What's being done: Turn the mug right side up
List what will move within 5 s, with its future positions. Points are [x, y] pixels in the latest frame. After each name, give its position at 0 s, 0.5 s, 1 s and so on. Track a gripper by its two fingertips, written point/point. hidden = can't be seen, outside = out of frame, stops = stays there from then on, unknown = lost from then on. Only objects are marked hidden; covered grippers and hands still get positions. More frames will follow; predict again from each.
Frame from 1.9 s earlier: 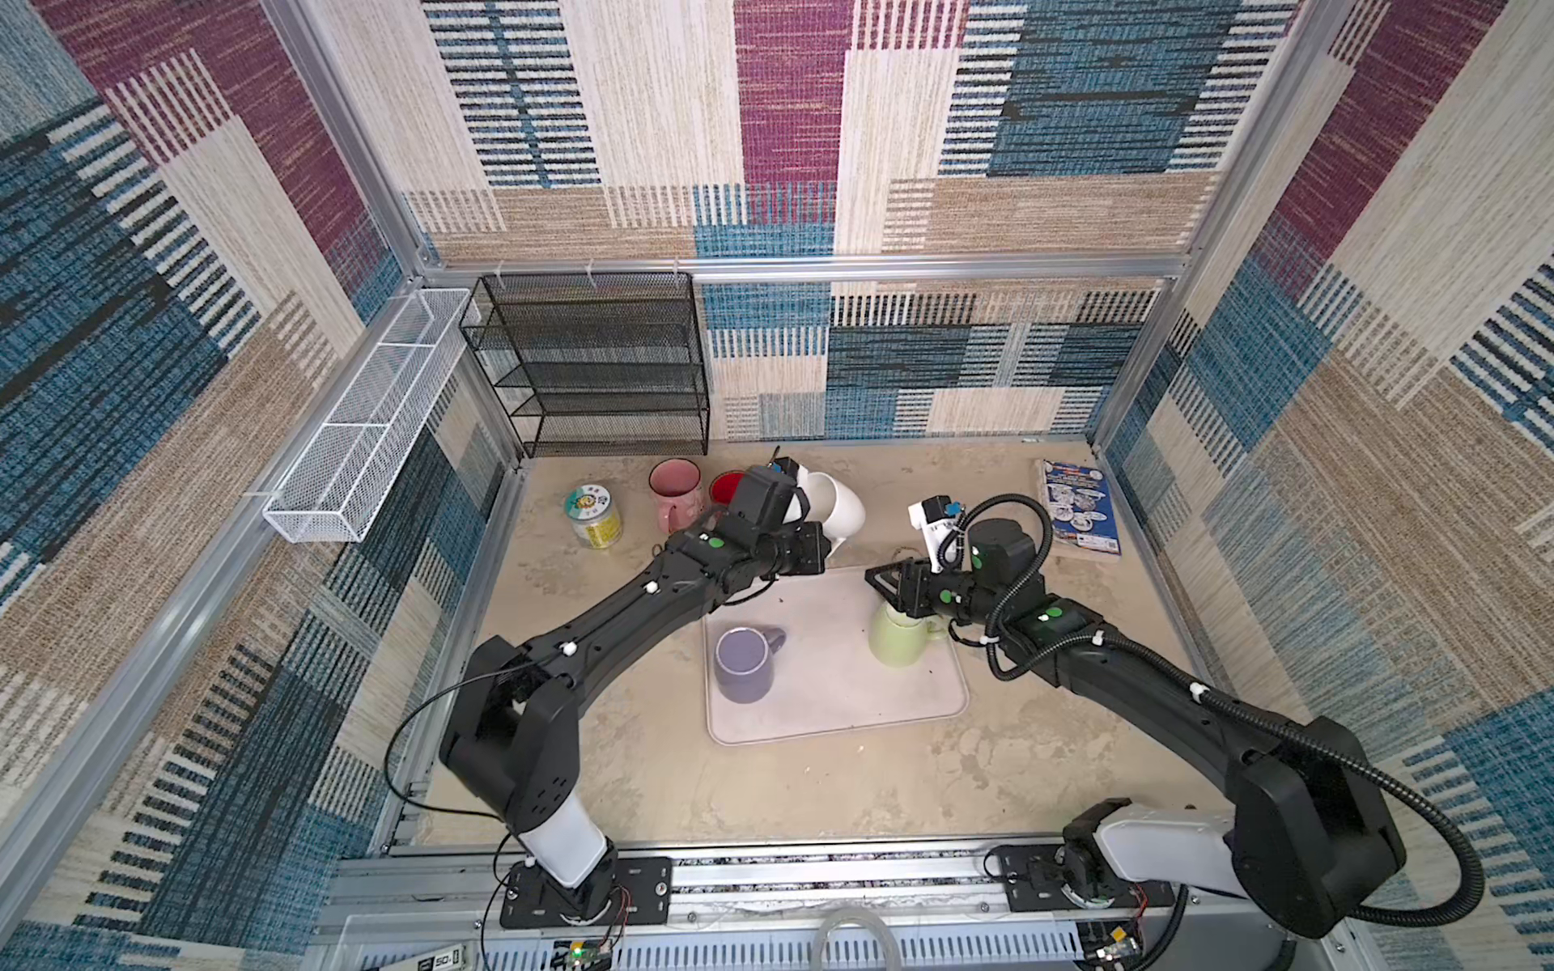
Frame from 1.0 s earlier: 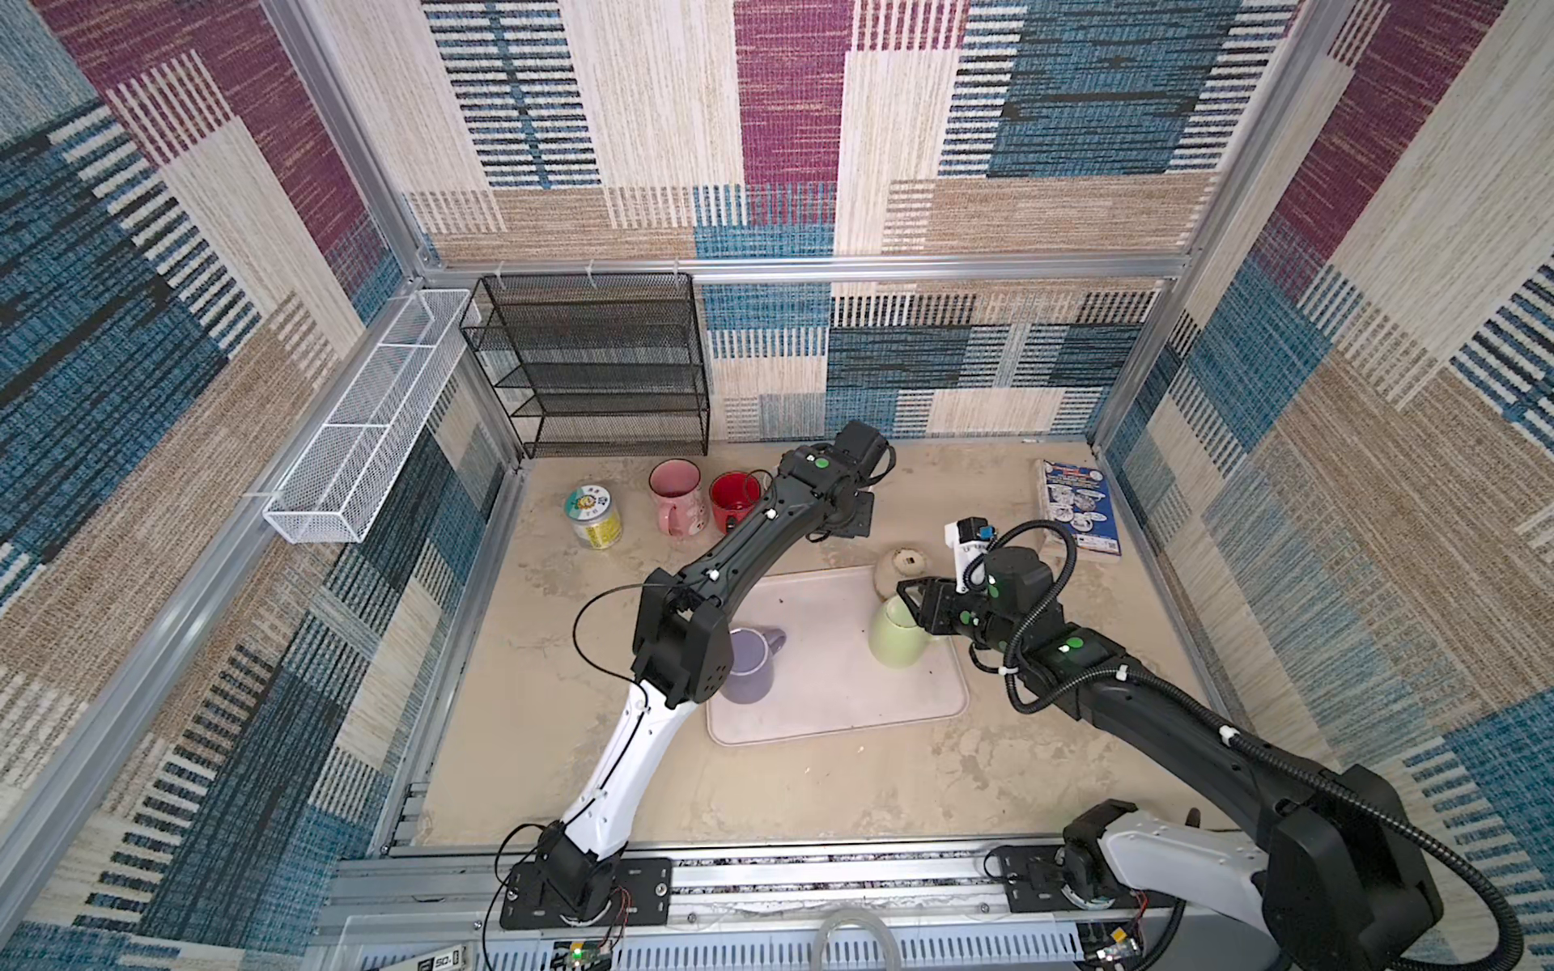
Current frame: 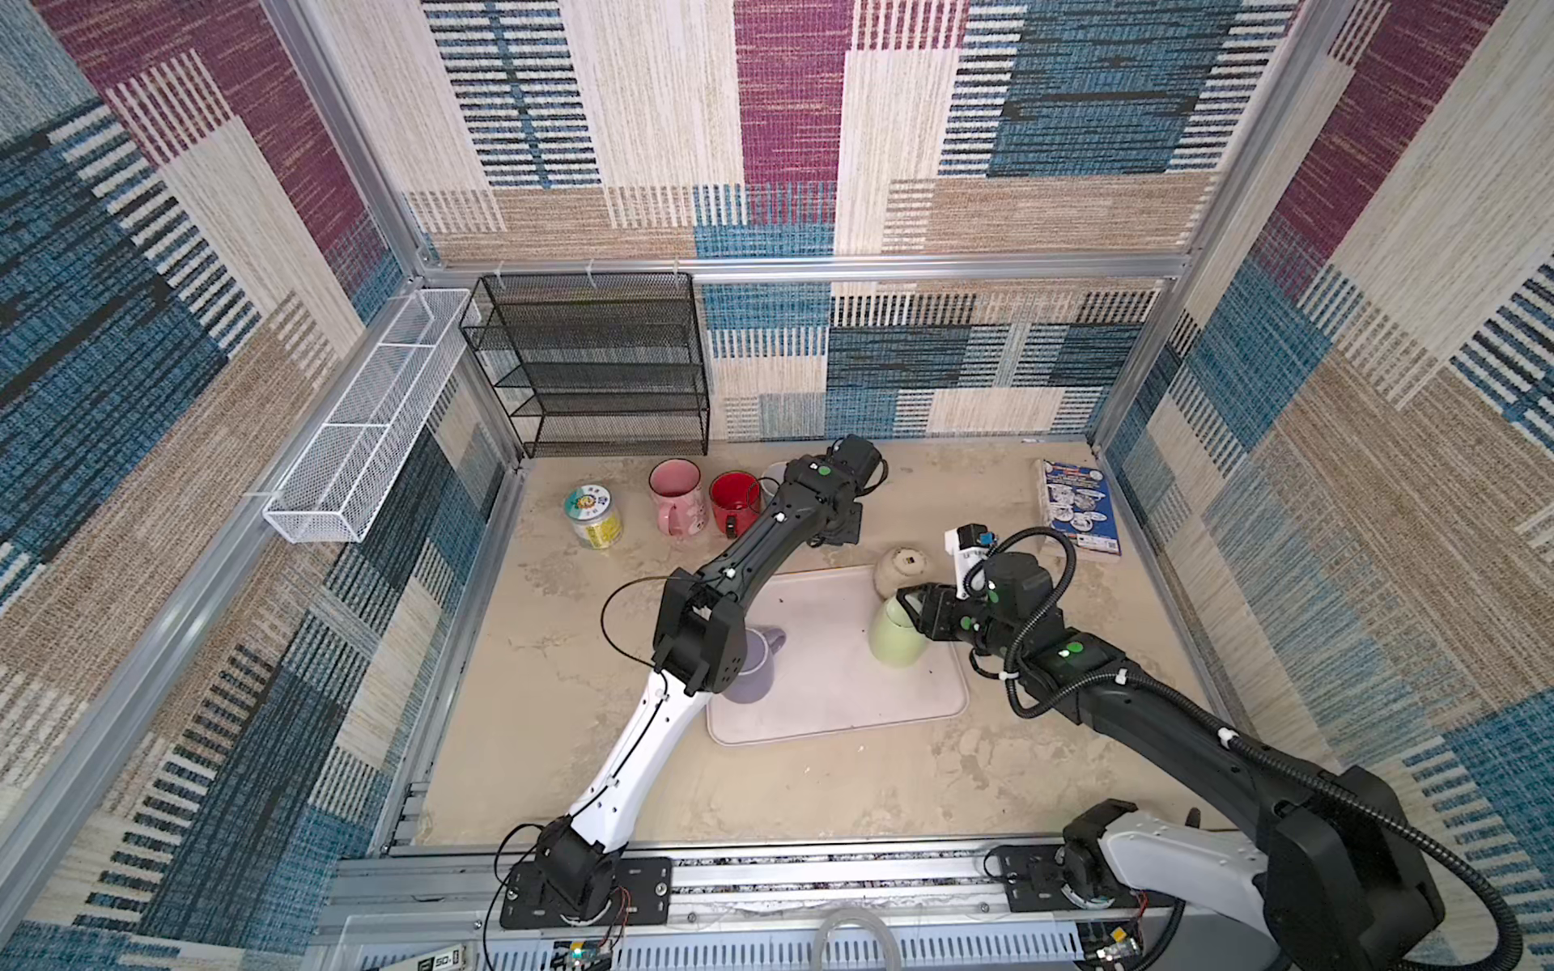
robot's left gripper: [822, 532]/[831, 533] [819, 531]/[836, 533] [821, 521]/[843, 523] [788, 484]/[853, 486] [720, 526]/[791, 530] [664, 586]/[737, 594] [635, 628]/[709, 639] stops
robot's right gripper: [898, 594]/[918, 595] [899, 594]/[922, 595] [899, 596]/[927, 595] [883, 588]/[912, 577] [821, 625]/[842, 598] [785, 625]/[791, 590] [785, 646]/[781, 608] [781, 665]/[773, 629] [785, 671]/[780, 647] stops

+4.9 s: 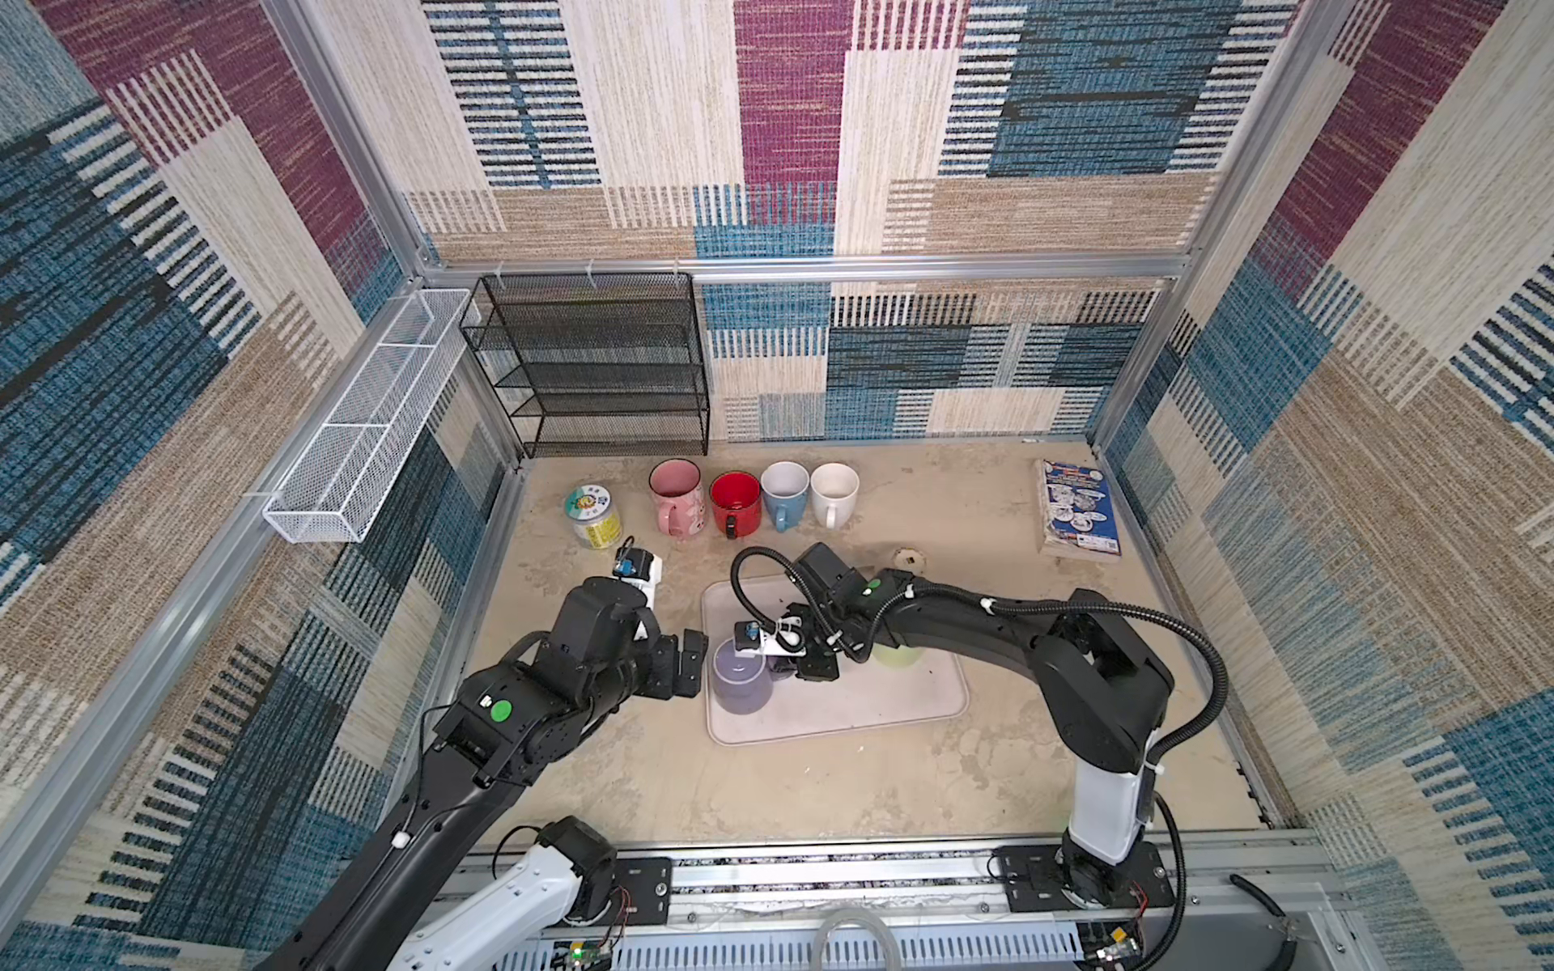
purple mug: [743, 675] [762, 641] [787, 636] [779, 633] [777, 631] [777, 624] [786, 596] [807, 558] [823, 532] stops
robot's left gripper: [633, 633]/[706, 642] [638, 636]/[710, 645] [642, 638]/[714, 642] [641, 643]/[712, 645] [641, 644]/[712, 646] [647, 650]/[717, 651] [707, 664]/[750, 665] [776, 636]/[793, 639] [804, 593]/[814, 603] [820, 581]/[826, 588] [826, 580]/[830, 584]
robot's right gripper: [776, 669]/[775, 660] [791, 648]/[794, 640] [808, 658]/[816, 648] [796, 665]/[811, 649] [796, 660]/[807, 648] [797, 657]/[803, 651] [804, 628]/[810, 623] [826, 587]/[829, 581] stops

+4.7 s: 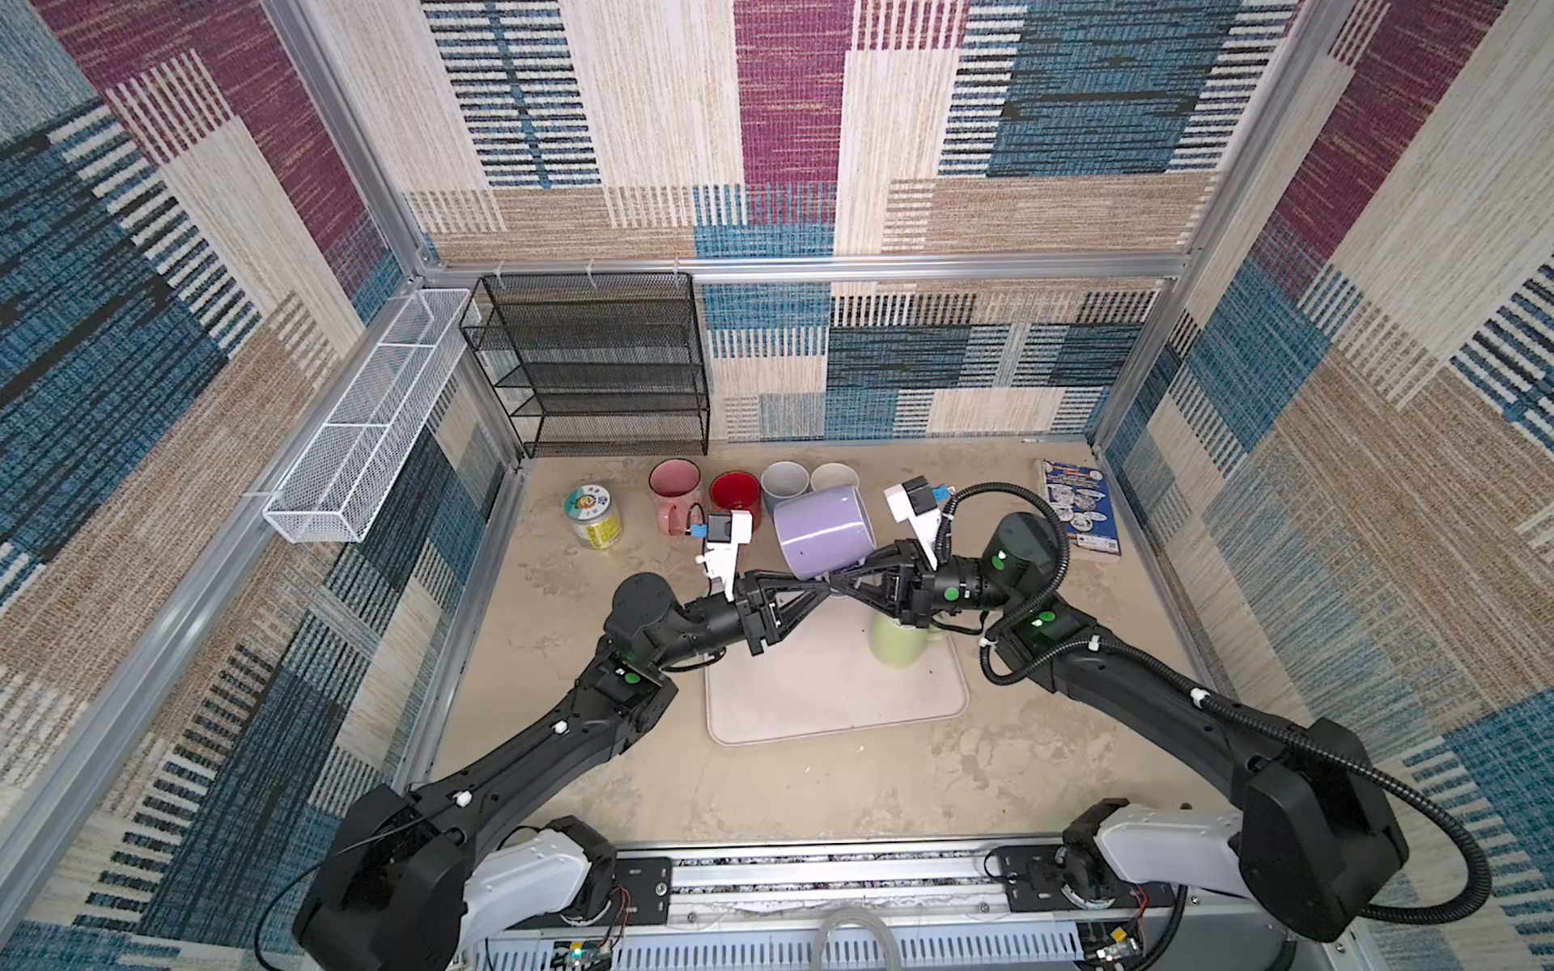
purple mug: [823, 532] [820, 534] [817, 536] [816, 535] [818, 534] [821, 533] [820, 531] [815, 531] [805, 539] [833, 497] [887, 477]
robot's left gripper: [823, 581]/[828, 587] [827, 579]/[830, 582] [820, 586]/[823, 589] [816, 588]/[820, 591] [822, 583]/[828, 590] [828, 579]/[831, 582] [832, 575]/[834, 577] [825, 576]/[828, 579] [805, 590]/[811, 592] [827, 537]/[836, 537] [871, 509]/[881, 510]
robot's right gripper: [831, 581]/[830, 576] [827, 578]/[826, 573] [828, 581]/[826, 572] [829, 576]/[829, 574] [833, 579]/[832, 574] [834, 577]/[833, 573] [830, 578]/[829, 573] [825, 576]/[823, 571] [829, 586]/[831, 575] [868, 574]/[893, 563] [912, 582]/[954, 582]

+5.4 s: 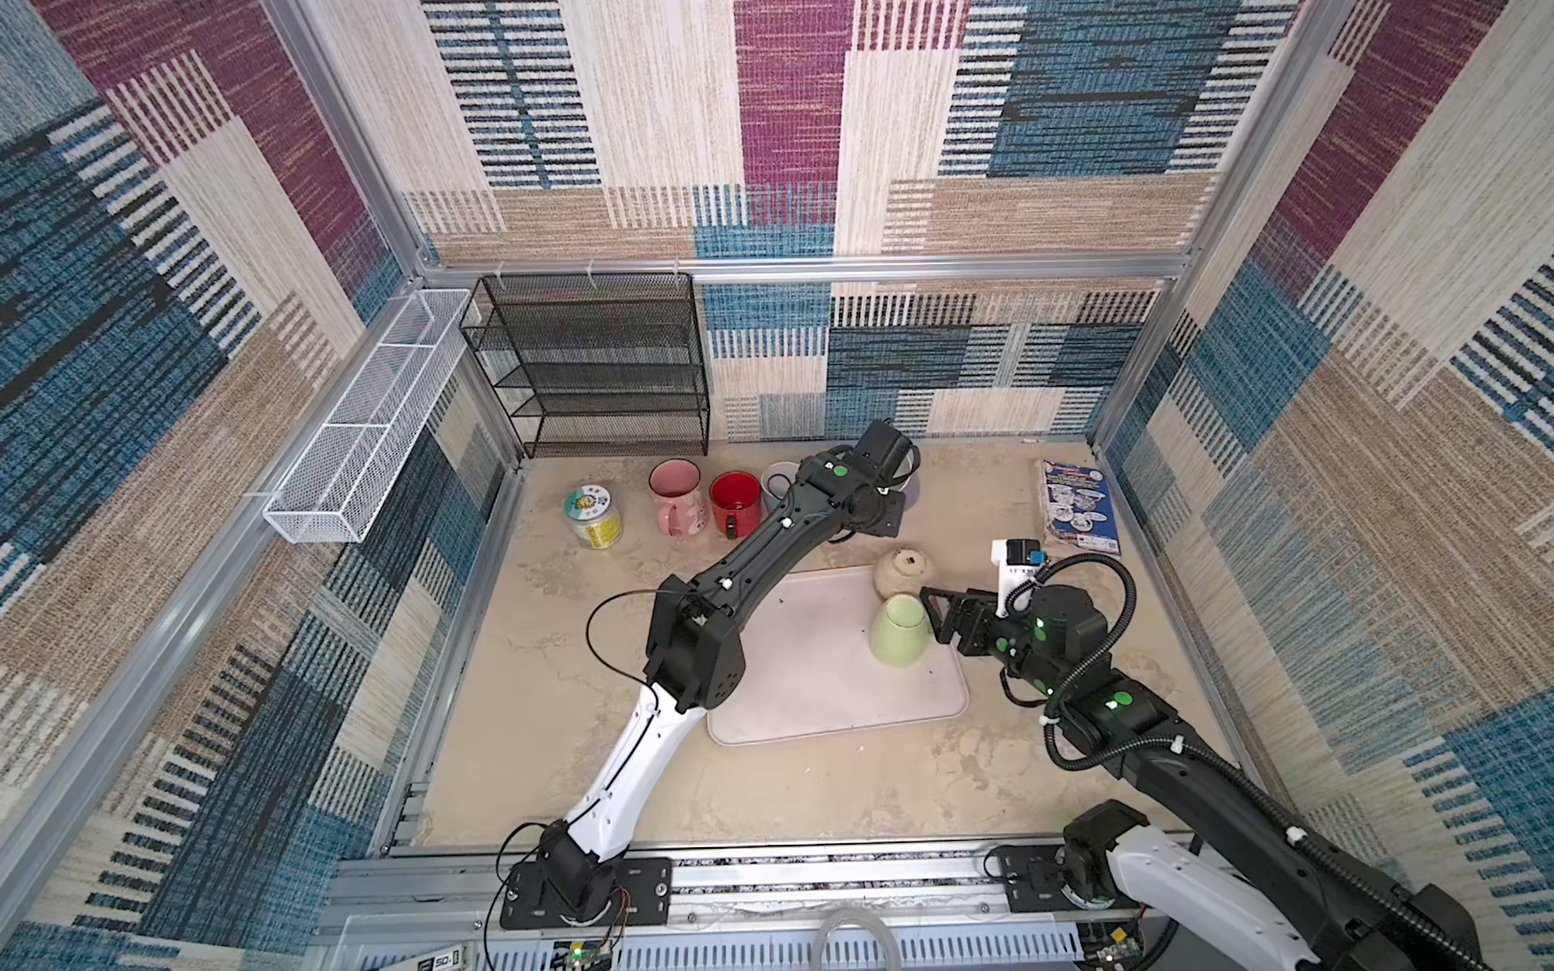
robot's left gripper: [874, 516]/[884, 518] [867, 532]/[876, 535] [864, 540]/[873, 542] [865, 538]/[874, 540] [868, 530]/[880, 533] [872, 526]/[883, 528] [869, 519]/[891, 523] [886, 489]/[913, 493] [836, 511]/[868, 517] [770, 599]/[801, 602] [744, 633]/[775, 636]
robot's right gripper: [922, 592]/[965, 594] [922, 602]/[962, 603] [920, 606]/[960, 606] [922, 609]/[962, 609] [924, 610]/[963, 610] [927, 612]/[967, 612] [929, 613]/[970, 612] [935, 594]/[978, 584] [913, 594]/[962, 585] [895, 578]/[944, 575] [887, 606]/[929, 603]

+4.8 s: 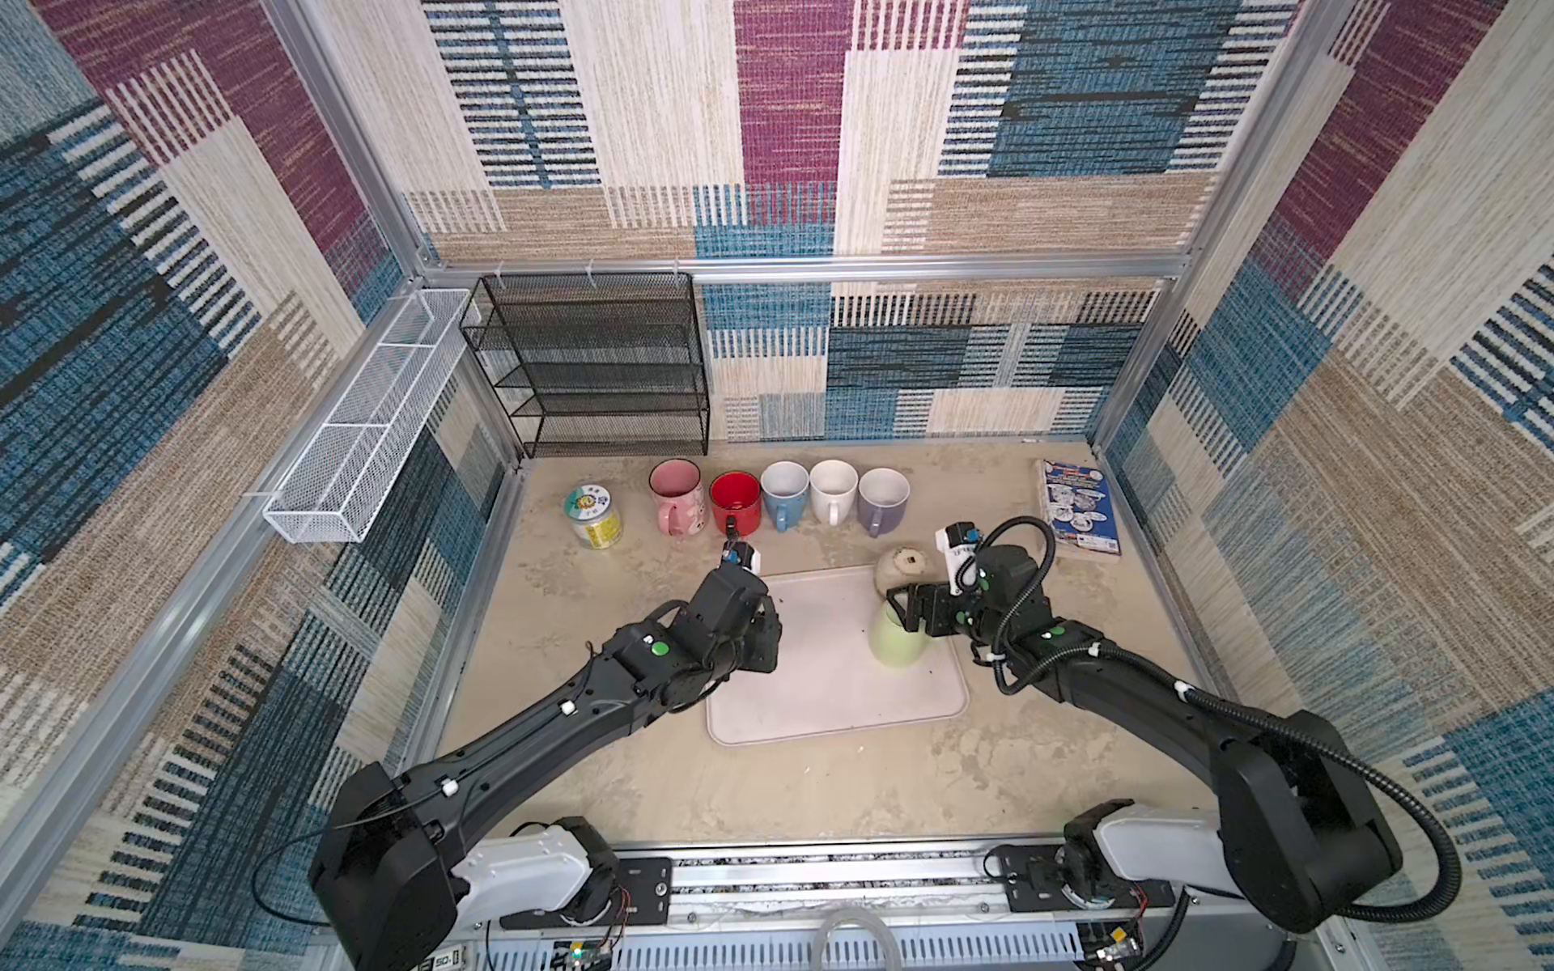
light green mug: [898, 631] [891, 633] [875, 636] [853, 641] [843, 643] [843, 643] hidden hidden hidden [828, 612] [820, 582]
robot's left gripper: [749, 627]/[780, 629] [739, 637]/[770, 639] [739, 640]/[770, 642] [737, 641]/[767, 643] [760, 652]/[787, 657] [808, 668]/[833, 676] [818, 671]/[842, 678] [819, 666]/[837, 671] [826, 662]/[837, 666] [821, 653]/[831, 656] [806, 614]/[816, 615]
robot's right gripper: [888, 594]/[933, 591] [882, 614]/[921, 611] [865, 637]/[900, 631] [828, 669]/[860, 659] [813, 667]/[842, 652] [888, 624]/[921, 623] [905, 617]/[937, 620] [907, 620]/[937, 622] [908, 620]/[937, 621] [905, 626]/[932, 624] [894, 644]/[905, 635]

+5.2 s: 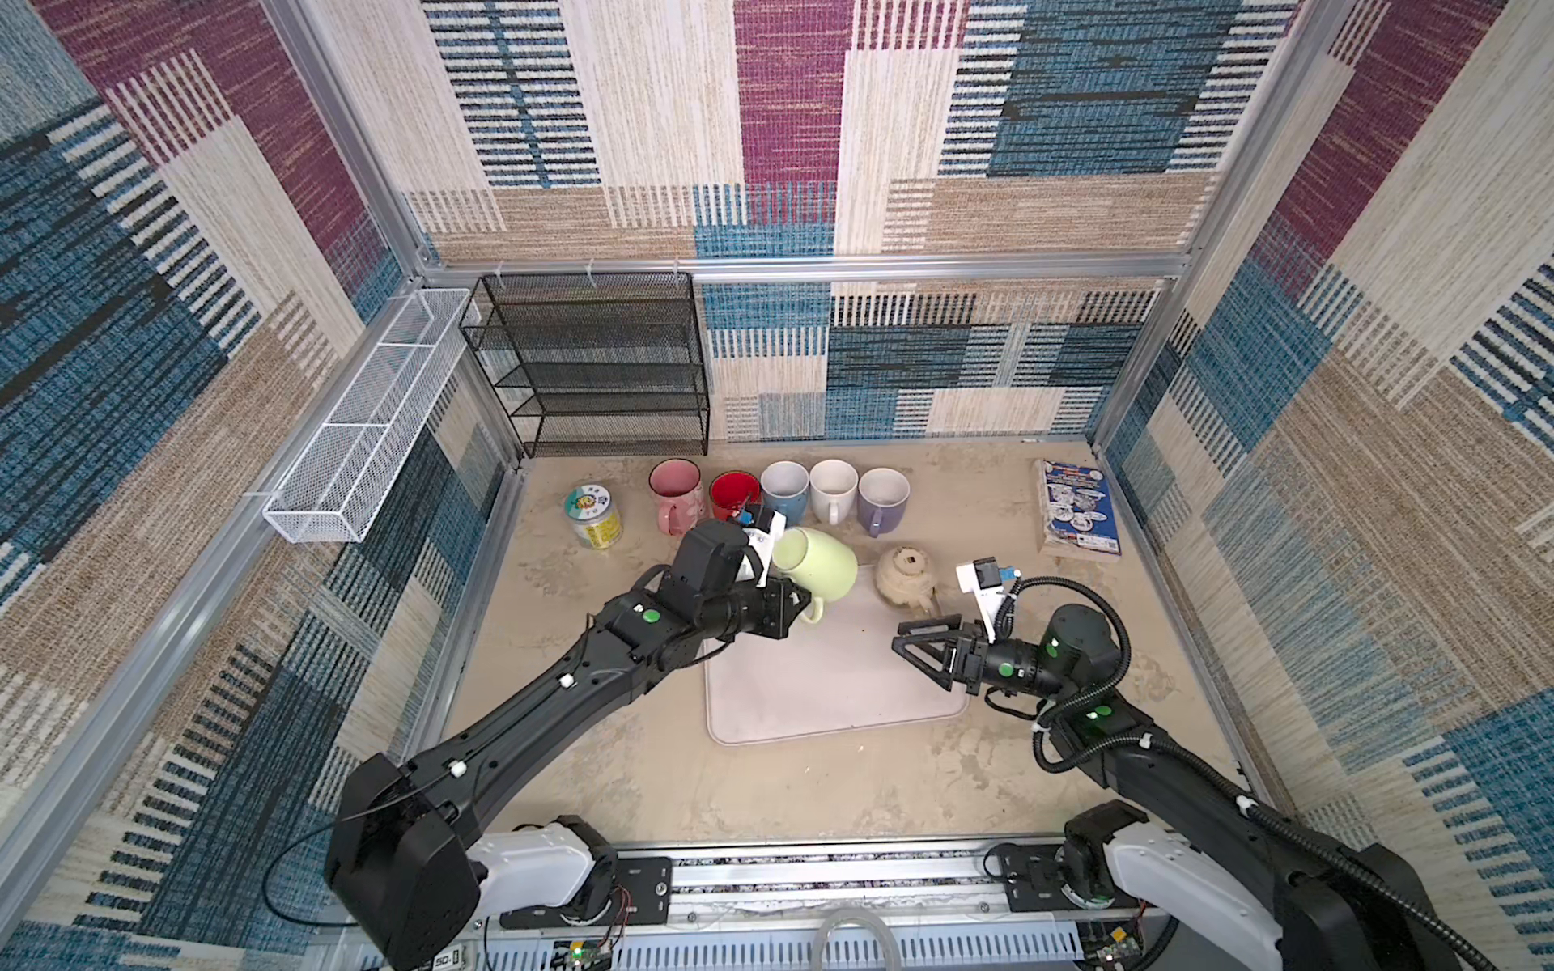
light green mug: [816, 566] [833, 529] [852, 505] [858, 493] [864, 481] [867, 477] [873, 479] [895, 464] [928, 476] [940, 470] [954, 476]
robot's left gripper: [801, 597]/[810, 598] [822, 565]/[829, 566] [844, 542]/[847, 544] [856, 525]/[859, 527] [861, 518]/[863, 521] [866, 518]/[868, 521] [857, 532]/[866, 539] [804, 555]/[845, 558] [747, 578]/[803, 578] [730, 595]/[790, 595] [731, 603]/[791, 602]
robot's right gripper: [894, 642]/[899, 630] [895, 617]/[892, 595] [893, 588]/[888, 566] [885, 559]/[880, 540] [876, 530]/[873, 520] [874, 521]/[873, 519] [882, 529]/[881, 526] [898, 502]/[902, 502] [924, 510]/[931, 510] [935, 494]/[942, 495] [953, 504]/[960, 505]

